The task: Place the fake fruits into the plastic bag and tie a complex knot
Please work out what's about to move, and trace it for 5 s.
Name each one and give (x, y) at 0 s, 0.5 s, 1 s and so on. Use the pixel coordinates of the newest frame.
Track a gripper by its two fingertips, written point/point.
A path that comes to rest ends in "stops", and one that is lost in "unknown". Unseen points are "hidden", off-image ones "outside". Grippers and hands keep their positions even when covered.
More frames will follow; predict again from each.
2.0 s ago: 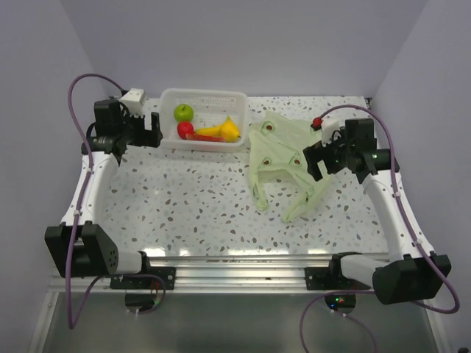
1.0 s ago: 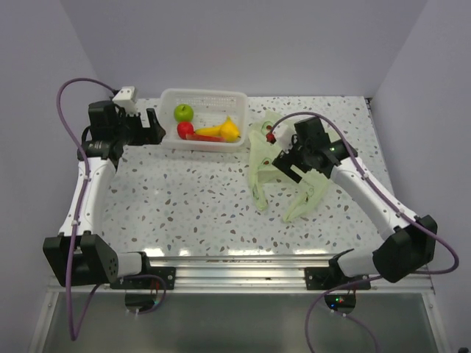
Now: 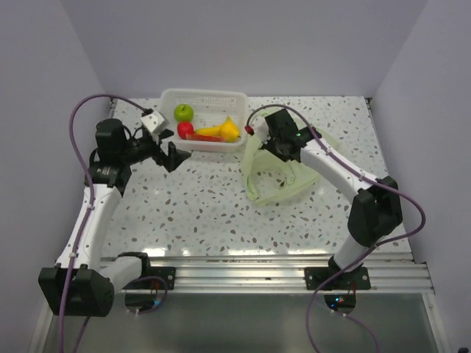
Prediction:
light green plastic bag: (286, 159) (281, 164) (280, 166) (290, 161) (295, 158) (294, 158) (296, 159) (295, 157) stops
green apple: (183, 113) (183, 113) (183, 113) (183, 113) (183, 113) (183, 113) (183, 113) (183, 113) (183, 113) hidden (197, 111)
robot's left gripper: (174, 133)/(190, 153) (237, 168)/(236, 190) (262, 172)/(259, 189) (269, 178)/(269, 178) (255, 185)/(255, 185) (244, 164)/(239, 186) (188, 92)/(206, 107) (176, 99)/(196, 108) (173, 103)/(192, 110) (175, 110)/(193, 115) (185, 105)/(202, 112)
robot's right gripper: (285, 151)/(285, 151) (278, 156)/(278, 156) (275, 162)/(275, 162) (290, 155)/(290, 155) (294, 145)/(294, 145) (292, 158)/(292, 158) (295, 151)/(295, 151) (296, 147)/(296, 147) (296, 147)/(296, 147) (294, 148)/(294, 148) (292, 145)/(292, 145)

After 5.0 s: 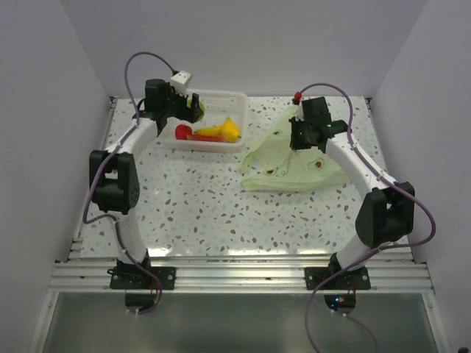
light green plastic bag: (294, 155) (291, 155) (286, 158) (295, 162) (293, 162) (296, 168) (299, 172) stops
green apple: (194, 110) (242, 144) (261, 156) (263, 151) (247, 173) (237, 191) (240, 227) (248, 254) (261, 256) (268, 257) (254, 217)
robot's left gripper: (185, 104)/(202, 112) (237, 133)/(246, 151) (256, 150)/(265, 167) (256, 141)/(268, 157) (231, 128)/(242, 147) (230, 157)/(232, 181) (235, 192)/(221, 214) (246, 232)/(224, 251) (260, 244)/(239, 263) (278, 248)/(258, 264) (259, 208)/(247, 230)
robot's right gripper: (292, 145)/(292, 145) (285, 146)/(285, 146) (276, 146)/(276, 146) (279, 145)/(279, 145) (283, 155)/(283, 155) (286, 164)/(286, 164) (289, 169)/(289, 169) stops

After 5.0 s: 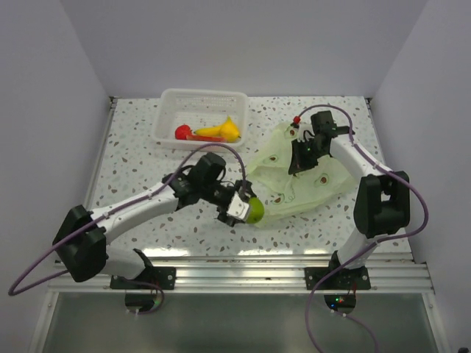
light green plastic bag: (298, 174) (291, 168) (275, 153) (274, 149) (282, 141) (287, 144) (284, 154) (285, 157) (283, 157) (283, 155) (276, 152)
green apple: (252, 210) (258, 185) (254, 147) (255, 135) (258, 133) (266, 138) hidden hidden hidden hidden hidden
robot's left gripper: (256, 199)/(246, 223) (254, 175)/(257, 196) (251, 136)/(262, 156) (246, 124)/(259, 145) (252, 121)/(264, 140) (260, 131)/(272, 152) (241, 127)/(249, 151) (232, 171)/(229, 197) (243, 168)/(240, 193) (255, 159)/(255, 169) (245, 147)/(245, 147)
robot's right gripper: (290, 172)/(290, 172) (278, 160)/(278, 160) (264, 133)/(264, 133) (277, 127)/(277, 127) (282, 128)/(282, 128) (284, 126)/(284, 126) (285, 129)/(285, 129) (286, 141)/(286, 141) (286, 139)/(286, 139) (285, 141)/(285, 141) (289, 125)/(289, 125)

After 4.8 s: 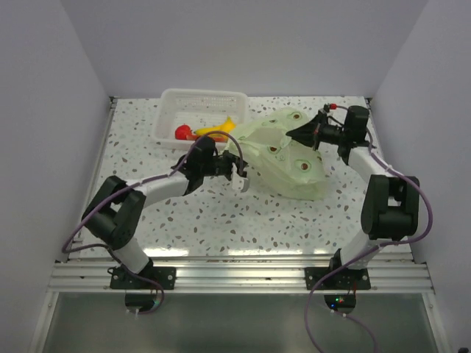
light green plastic bag: (281, 153) (269, 151) (271, 154) (273, 156) stops
white plastic basket: (202, 120) (202, 120) (202, 120) (202, 120) (202, 120) (205, 122) (206, 123) (206, 126) stops
yellow pear: (230, 130) (230, 130) (230, 130) (230, 130) (230, 130) (232, 134) (233, 136) (233, 136) hidden hidden (244, 126)
watermelon slice: (205, 138) (205, 138) (205, 138) (205, 138) (205, 138) (207, 140) (208, 140) (206, 145) (208, 148) stops
red apple: (183, 132) hidden hidden hidden (183, 132) (185, 135) (185, 137) hidden (185, 143) stops
robot's left gripper: (250, 159)/(250, 159) (245, 147)/(245, 147) (243, 137)/(243, 159) (218, 102)/(233, 115) (221, 124)/(238, 129) (226, 127)/(238, 129) (219, 115)/(230, 132) (235, 125)/(230, 148) (240, 128)/(235, 143) (226, 105)/(227, 122) (245, 115)/(243, 135)
robot's right gripper: (286, 135)/(286, 135) (295, 134)/(295, 134) (303, 156)/(303, 156) (305, 143)/(305, 143) (305, 143)/(305, 143) (305, 144)/(305, 144) (305, 144)/(305, 144) (305, 144)/(305, 144) (305, 144)/(305, 144) (304, 142)/(304, 142) (300, 140)/(300, 140)

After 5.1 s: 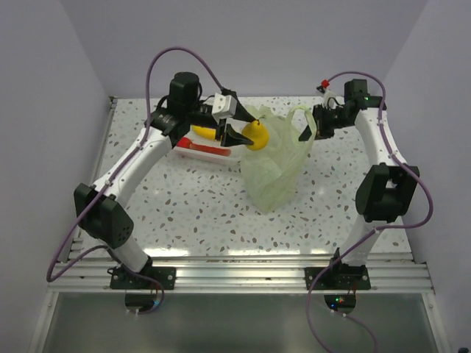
yellow pear: (255, 135) (274, 129) (272, 113) (268, 135) (274, 137) hidden hidden hidden hidden hidden hidden
yellow banana: (211, 133) (211, 133) (211, 133) (211, 133) (211, 133) (211, 133) (212, 126) (218, 83) (255, 97) hidden (276, 138)
robot's left gripper: (256, 121)/(253, 141) (273, 117)/(275, 133) (271, 101)/(276, 118) (266, 110)/(272, 136) (193, 60)/(209, 83) (209, 113)/(215, 132) (218, 127)/(219, 137) (216, 95)/(220, 104) (251, 83)/(253, 91) (270, 109)/(272, 115) (226, 76)/(236, 95)

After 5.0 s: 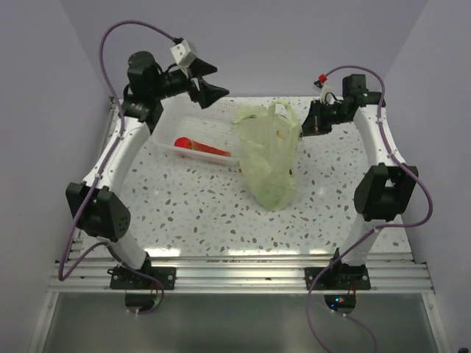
watermelon slice: (210, 149) (210, 149) (210, 150) (213, 150) (214, 146) (210, 102) (244, 91) (255, 79) (271, 104) hidden hidden
robot's left gripper: (219, 71)/(230, 92) (205, 123)/(206, 144) (206, 129)/(204, 149) (210, 138)/(208, 153) (214, 140)/(213, 150) (206, 105)/(209, 116) (247, 89)/(250, 102) (255, 86)/(261, 94) (277, 110)/(279, 119) (270, 124)/(275, 140) (207, 74)/(224, 93)

